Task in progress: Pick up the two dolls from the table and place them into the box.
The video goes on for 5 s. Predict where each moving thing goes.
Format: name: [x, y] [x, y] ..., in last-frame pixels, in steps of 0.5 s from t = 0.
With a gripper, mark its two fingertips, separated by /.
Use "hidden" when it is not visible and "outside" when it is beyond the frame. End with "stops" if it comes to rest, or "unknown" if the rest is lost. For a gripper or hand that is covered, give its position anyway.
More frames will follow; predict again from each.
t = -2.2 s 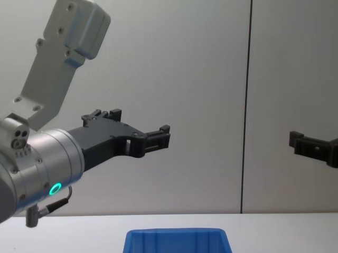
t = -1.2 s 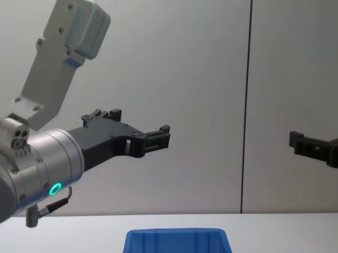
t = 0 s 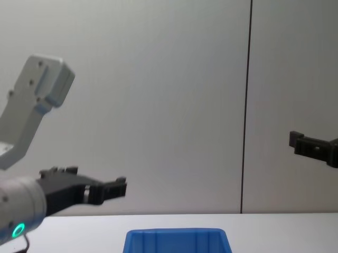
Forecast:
left gripper: [73, 172]/[122, 183] [59, 214]/[106, 226] [54, 244]/[99, 249] outside outside outside outside [93, 212]/[104, 217] [111, 201]/[130, 209] [128, 189]/[157, 201] [146, 178]/[183, 193]

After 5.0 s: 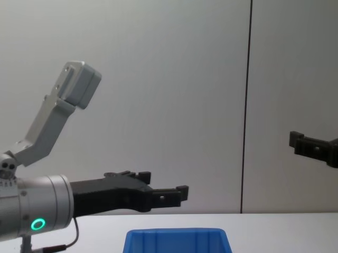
brown toy lion: hidden hidden hidden hidden hidden hidden hidden hidden hidden [304, 236] [256, 202]
left gripper: [146, 178]/[183, 193] [116, 178]/[156, 193] [78, 178]/[122, 191] [54, 177]/[101, 191] [50, 177]/[98, 191] [46, 177]/[94, 190] stops
right gripper: [295, 139]/[337, 126] [297, 143]/[337, 131] [315, 184]/[337, 172] [330, 240]/[337, 229] outside outside outside outside outside outside [254, 210]/[270, 204]

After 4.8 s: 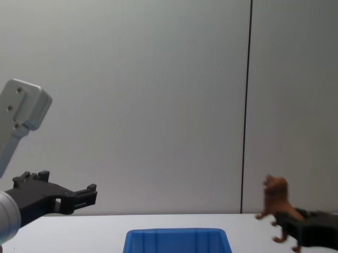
brown toy lion: [281, 210] [218, 189] hidden hidden hidden hidden hidden hidden hidden hidden hidden
pink toy pig: hidden hidden hidden hidden hidden hidden hidden hidden hidden [271, 247] [233, 215]
right gripper: [280, 218]/[295, 213] [215, 197]/[231, 191] [181, 201]/[216, 189] [200, 205]/[244, 193] outside outside outside outside outside outside [212, 213]/[233, 206]

